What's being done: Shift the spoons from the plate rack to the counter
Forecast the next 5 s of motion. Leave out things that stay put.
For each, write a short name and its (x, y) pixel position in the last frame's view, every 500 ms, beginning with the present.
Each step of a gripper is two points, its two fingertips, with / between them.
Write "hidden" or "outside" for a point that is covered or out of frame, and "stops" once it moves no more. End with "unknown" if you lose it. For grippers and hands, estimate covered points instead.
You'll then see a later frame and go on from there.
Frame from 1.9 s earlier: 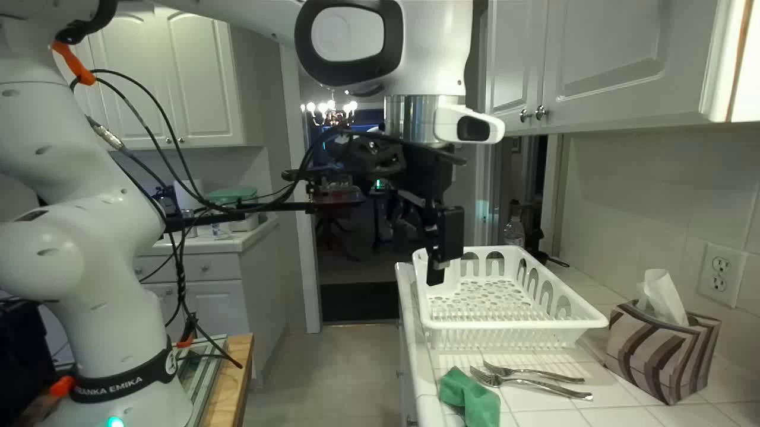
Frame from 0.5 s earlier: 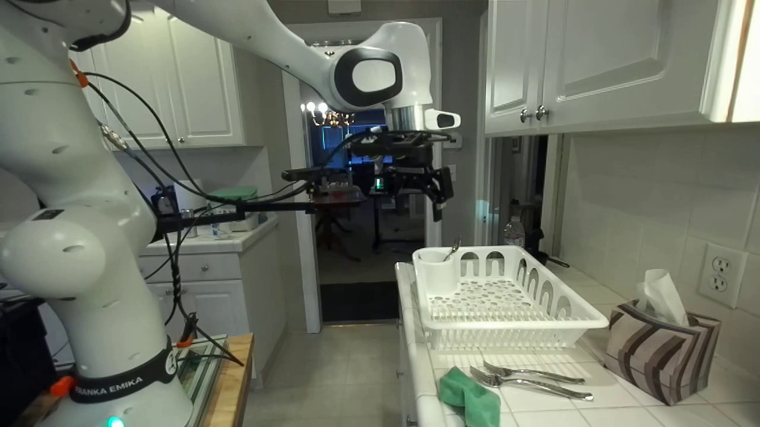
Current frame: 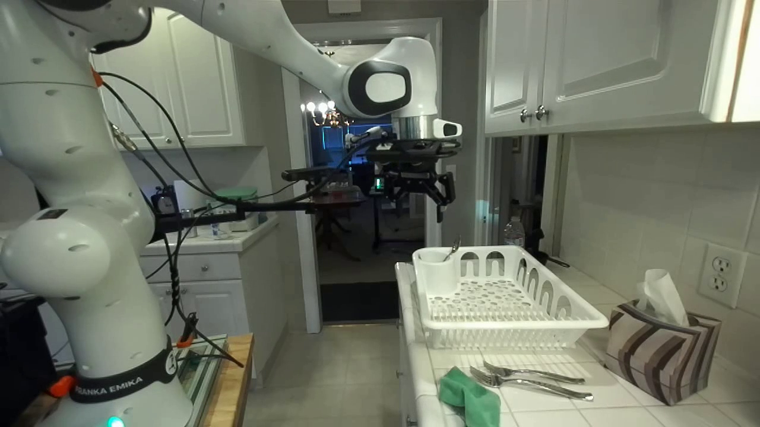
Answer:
gripper: (440, 222)/(403, 218) (441, 226)/(402, 224) (432, 225)/(395, 228) (425, 224)/(393, 230) (421, 230)/(392, 238) (423, 238)/(395, 246) (427, 240)/(401, 248) (431, 243)/(406, 251) (432, 246)/(406, 253) stops

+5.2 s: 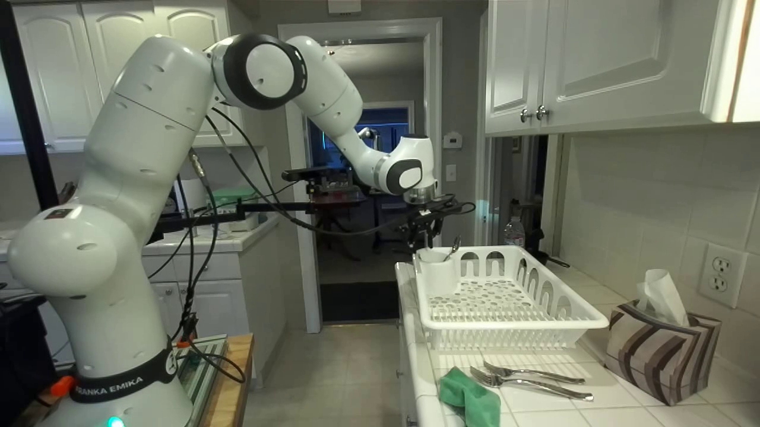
small metal spoon: (435, 269) (436, 270) (437, 270) (438, 270) (439, 269) (439, 267) (440, 263) (443, 242) (438, 231) (446, 227) (458, 235)
gripper: (431, 247)/(415, 252) (430, 249)/(417, 253) (431, 251)/(413, 256) (426, 252)/(420, 253) (427, 252)/(419, 254) (425, 252)/(425, 252) (426, 244)/(426, 244) (429, 222)/(429, 222) (424, 210)/(423, 210) (431, 205)/(431, 205) (442, 210)/(442, 210)

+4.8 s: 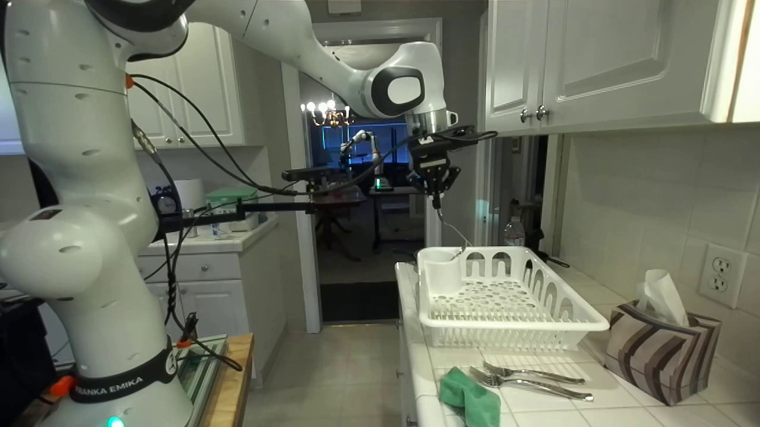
small metal spoon: (455, 230) (463, 243) (475, 266) (482, 287) (486, 308) (484, 327) (482, 347) (483, 364) (488, 375) (495, 383) (499, 393)
gripper: (439, 208)/(438, 208) (445, 217)/(444, 217) (456, 236)/(455, 236) (460, 259)/(460, 259) (460, 278)/(460, 278) (463, 291)/(462, 291) (461, 316)/(460, 316) (459, 334)/(458, 334) (463, 346)/(462, 346) (469, 350)/(468, 350) (483, 347)/(460, 350)

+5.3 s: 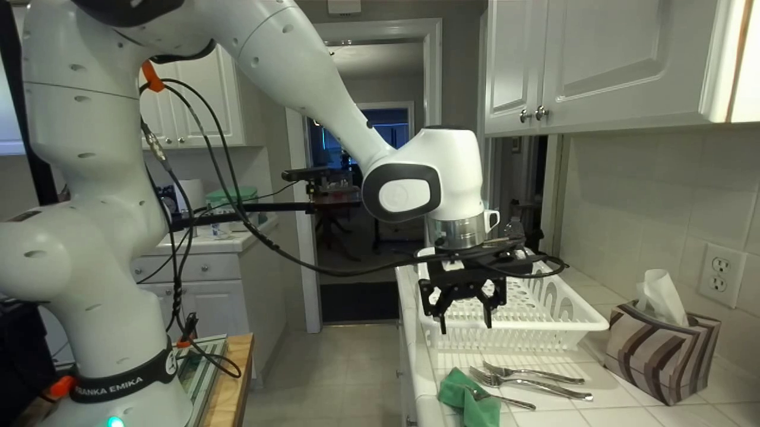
large metal spoon: hidden hidden (450, 261) (450, 261) (450, 261) (450, 261) (450, 261) (450, 261) (451, 259) (455, 249) (458, 237)
gripper: (487, 328)/(447, 333) (466, 263)/(423, 267) (459, 229)/(421, 234) (462, 234)/(423, 235) (470, 223)/(436, 224) (470, 221)/(440, 225) (477, 230)/(448, 235) (474, 237)/(458, 239) (467, 241)/(464, 241) (469, 232)/(467, 232) (478, 212)/(475, 212)

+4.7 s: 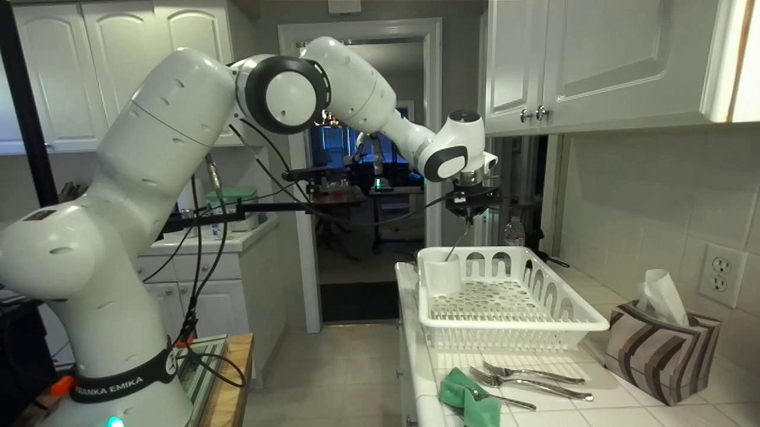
large metal spoon: (457, 243) (459, 232) (457, 238) (453, 251) (453, 266) (461, 293) (469, 320) (477, 345) (489, 362) (500, 378) (501, 389)
gripper: (472, 223)/(469, 223) (483, 207)/(480, 208) (477, 211)/(474, 211) (479, 228)/(475, 228) (486, 242)/(482, 241) (495, 269)/(491, 268) (506, 290)/(502, 289) (520, 323)/(516, 321) (541, 340)/(536, 338) (546, 360)/(541, 358) (556, 375)/(551, 373)

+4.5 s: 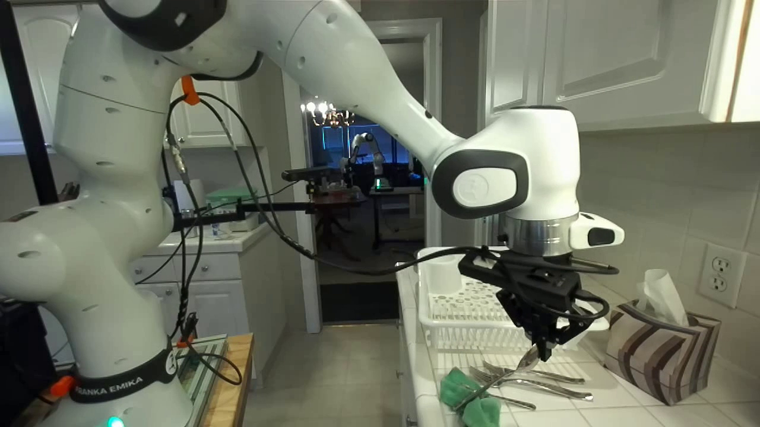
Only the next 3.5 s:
large metal spoon: (500, 377) (501, 388) (502, 399) (502, 408) stops
gripper: (545, 359)/(541, 357) (555, 374)/(550, 372) (564, 384)/(559, 381) (572, 394)/(551, 377) (598, 387)/(555, 354) (579, 321)/(540, 291) (535, 279)/(506, 254) unknown

